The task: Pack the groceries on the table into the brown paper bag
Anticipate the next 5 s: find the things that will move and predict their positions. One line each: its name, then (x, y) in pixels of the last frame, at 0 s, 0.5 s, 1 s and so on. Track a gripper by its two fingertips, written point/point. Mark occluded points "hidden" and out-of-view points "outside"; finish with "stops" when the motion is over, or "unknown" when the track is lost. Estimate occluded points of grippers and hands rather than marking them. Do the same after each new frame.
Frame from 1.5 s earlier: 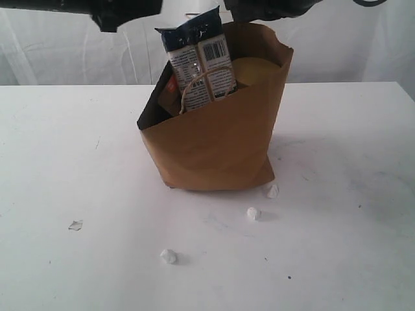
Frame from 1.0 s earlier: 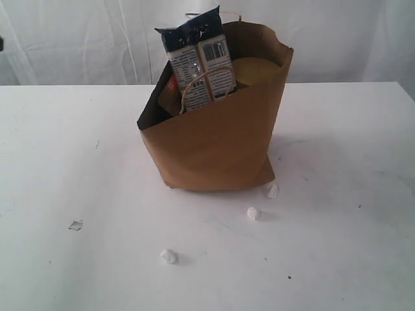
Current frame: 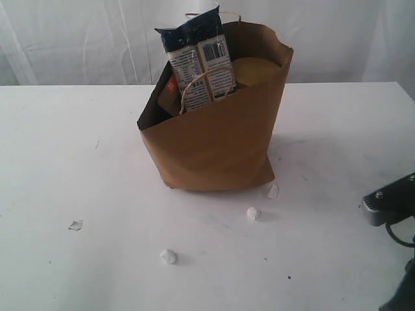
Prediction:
small white wrapped candy: hidden hidden hidden hidden hidden (221, 96) (190, 13) hidden hidden hidden hidden
robot's right gripper: outside outside/(378, 309) outside outside outside (232, 103)/(233, 104) (192, 1)/(193, 2) (243, 31)/(261, 22) (336, 193)/(337, 193) (275, 202)/(297, 191) (275, 186)/(284, 183)

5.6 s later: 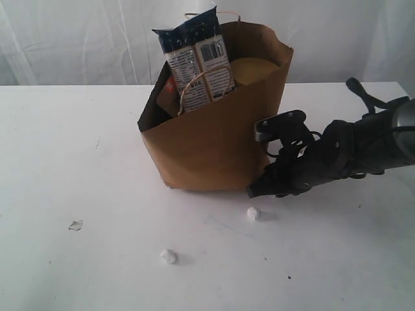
small white wrapped candy: hidden hidden (299, 234) hidden (165, 32) hidden hidden hidden hidden hidden hidden
robot's right gripper: (267, 186)/(282, 179) (267, 193)/(274, 189) (286, 220)/(290, 218) outside (153, 4)/(156, 3) outside outside outside (385, 81)/(385, 82) (291, 110)/(291, 110) (321, 169)/(321, 169)

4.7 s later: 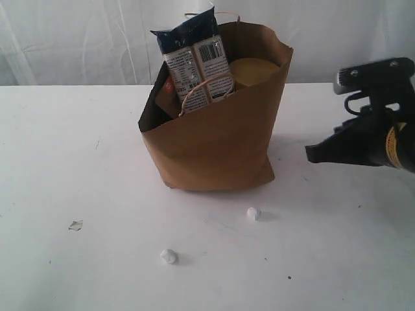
small white wrapped candy: (254, 213) (254, 213) (254, 213) (254, 213) (254, 213) (254, 213) hidden (250, 211) hidden hidden (197, 212)
robot's right gripper: (340, 132)/(340, 132) (358, 184)/(359, 184) (256, 187)/(256, 187) (237, 160)/(237, 160) (243, 191)/(260, 180) (247, 218)/(264, 203) (252, 215)/(268, 200) (228, 187)/(228, 187) (233, 201)/(252, 187) (246, 214)/(257, 205) (198, 213)/(200, 211)

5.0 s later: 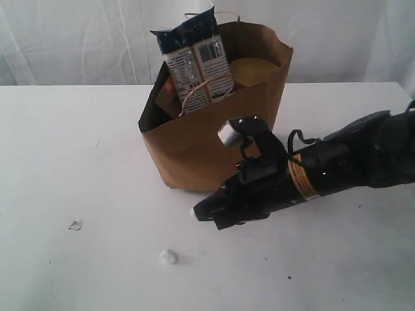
small white wrapped candy: (197, 212) (201, 124) (204, 72) hidden hidden hidden hidden hidden hidden hidden hidden
small white wrapped candy: (169, 257) (169, 257) (169, 257) (169, 257) (169, 257) (169, 257) (169, 257) hidden (146, 244) hidden hidden
robot's right gripper: (198, 213)/(200, 211) (99, 45)/(102, 43) (191, 30)/(217, 20) (168, 11)/(168, 11) outside (248, 189)/(248, 189) (169, 256)/(184, 240) (150, 262)/(166, 248) (144, 249)/(147, 247) (71, 44)/(75, 42) (188, 41)/(191, 40)

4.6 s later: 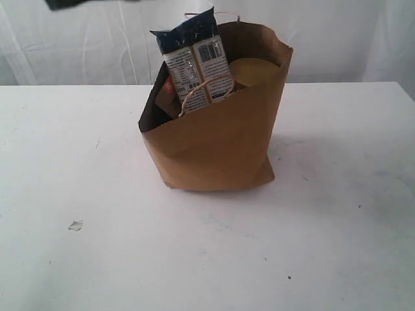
robot's right gripper: outside (200, 44)/(205, 42) (327, 39)/(334, 32) outside outside outside outside outside outside outside outside

